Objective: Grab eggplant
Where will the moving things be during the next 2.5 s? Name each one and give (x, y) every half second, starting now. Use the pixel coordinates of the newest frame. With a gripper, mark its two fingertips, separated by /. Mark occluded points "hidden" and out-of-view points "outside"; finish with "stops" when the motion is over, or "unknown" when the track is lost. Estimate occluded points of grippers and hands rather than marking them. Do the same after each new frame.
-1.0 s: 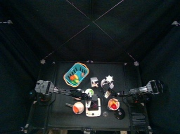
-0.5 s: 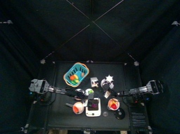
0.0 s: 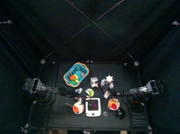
left gripper: (89, 93)/(87, 101) (83, 91)/(82, 98) (79, 91)/(78, 98) (78, 91)/(76, 98) stops
right gripper: (104, 85)/(101, 91) (104, 89)/(101, 96) (102, 95)/(100, 102) (98, 100)/(96, 106) (94, 103)/(93, 109) (94, 104)/(93, 108)

